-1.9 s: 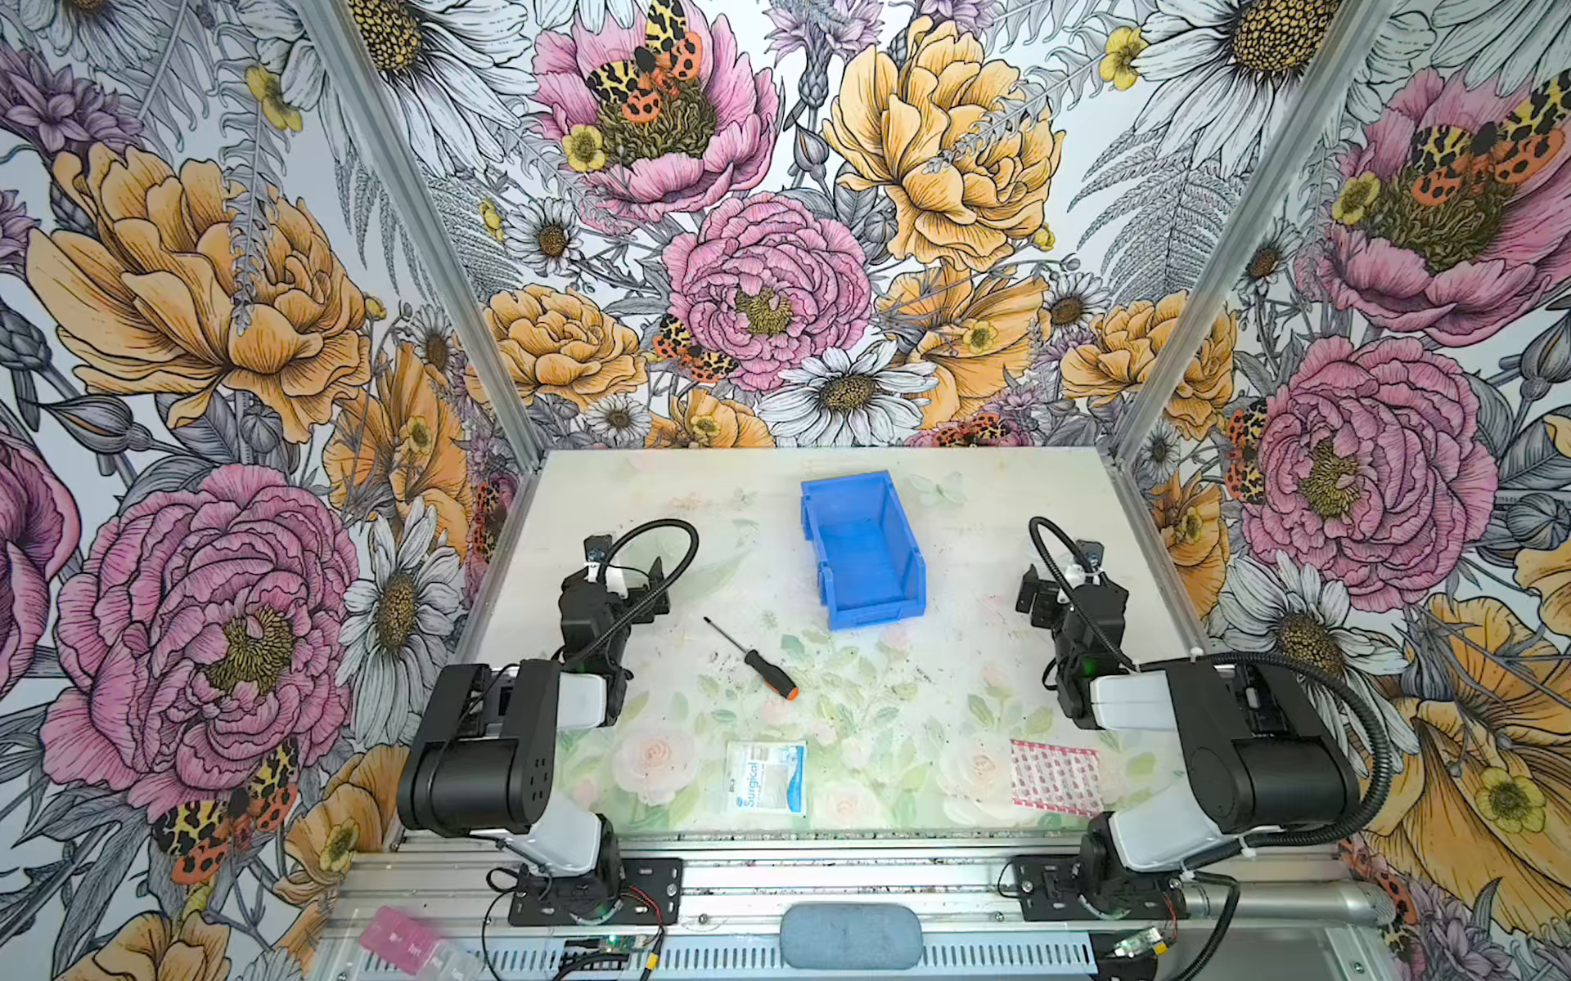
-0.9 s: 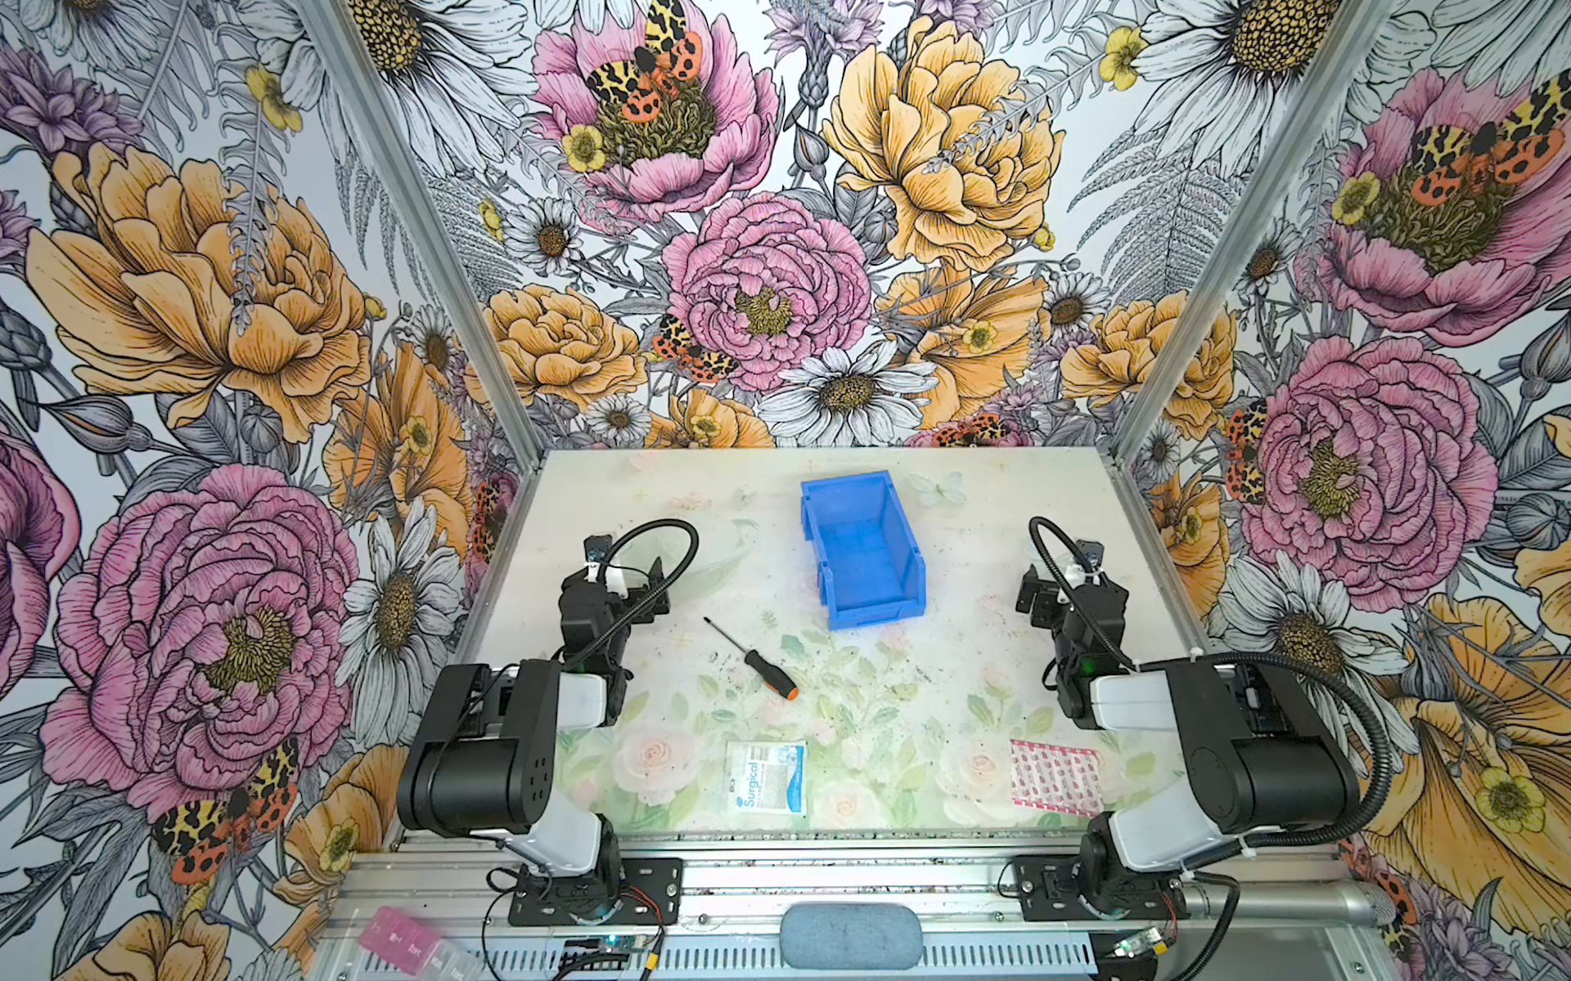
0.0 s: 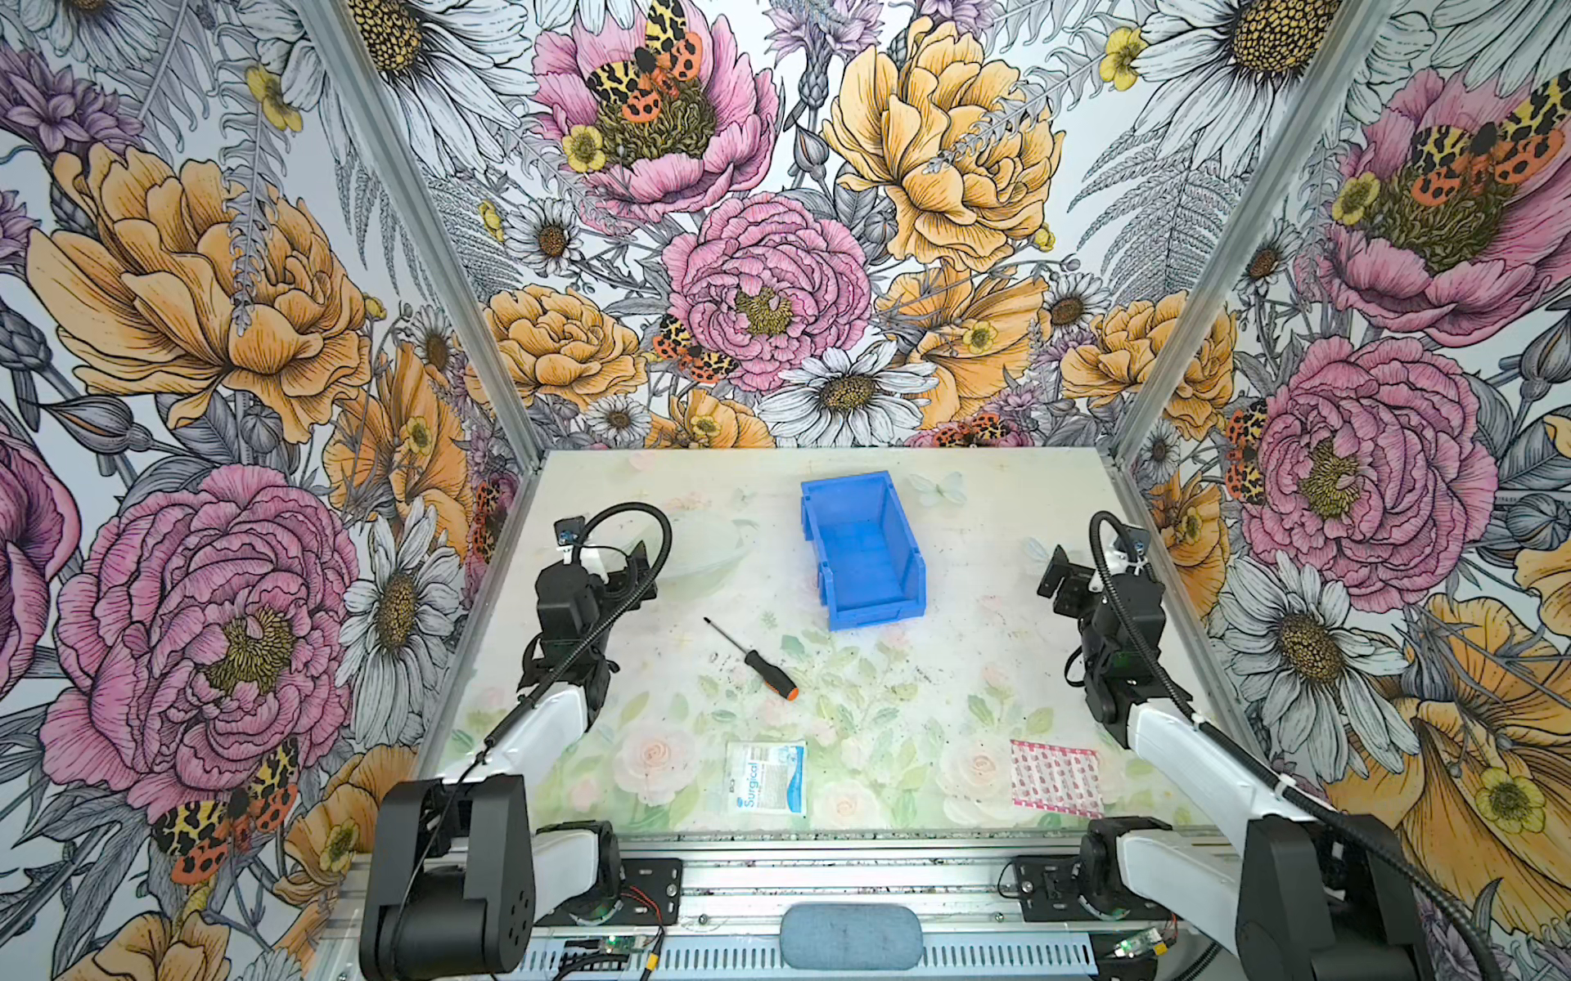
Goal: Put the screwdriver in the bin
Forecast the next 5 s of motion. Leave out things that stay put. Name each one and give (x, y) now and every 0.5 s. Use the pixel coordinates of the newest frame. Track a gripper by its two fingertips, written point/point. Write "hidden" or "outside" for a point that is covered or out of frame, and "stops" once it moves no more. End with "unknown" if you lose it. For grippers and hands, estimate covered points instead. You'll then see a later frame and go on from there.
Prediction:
left gripper: (582, 547)/(643, 542) (609, 567)/(671, 566) (648, 582)/(704, 582) (703, 618)/(752, 605) (747, 654)/(788, 631) (762, 679)/(796, 656) (767, 679)/(786, 665) (775, 661)/(790, 649) (775, 634)/(789, 624) (804, 583)/(819, 575) (843, 550)/(858, 543)
right gripper: (1056, 547)/(1117, 557) (1039, 574)/(1098, 586) (991, 577)/(1016, 602) (954, 585)/(963, 618) (935, 596)/(950, 631) (935, 596)/(950, 633) (935, 596)/(952, 633) (942, 593)/(959, 630) (958, 586)/(973, 625) stops

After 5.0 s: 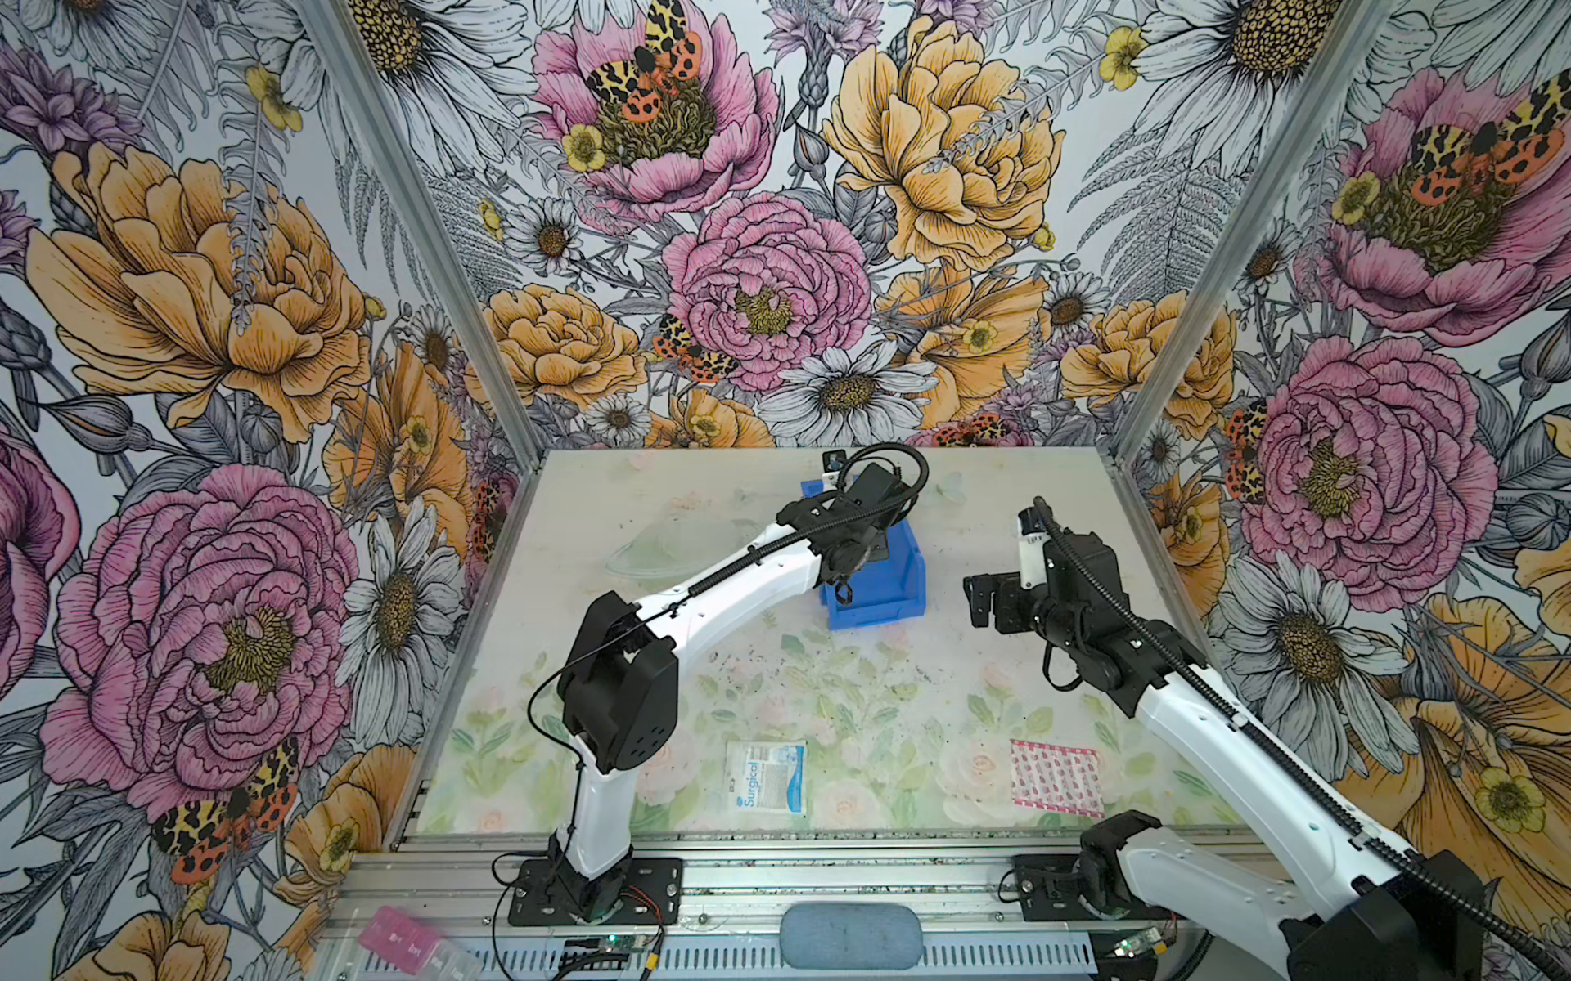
left gripper: (847, 549)/(862, 542) (869, 552)/(884, 547) (874, 566)/(888, 561) (874, 576)/(889, 571) (874, 576)/(889, 571) (866, 576)/(898, 566) (855, 573)/(895, 561) (823, 568)/(868, 560) (698, 581)/(754, 580) (601, 600)/(663, 600) (599, 583)/(663, 583)
right gripper: (965, 584)/(977, 623) (967, 586)/(979, 628) (967, 586)/(979, 628) (967, 586)/(979, 628) (967, 586)/(979, 628) (967, 586)/(979, 628) (969, 585)/(980, 627) (976, 581)/(985, 622) (1006, 587)/(1008, 626) (1034, 603)/(1045, 636) (1028, 572)/(1072, 586)

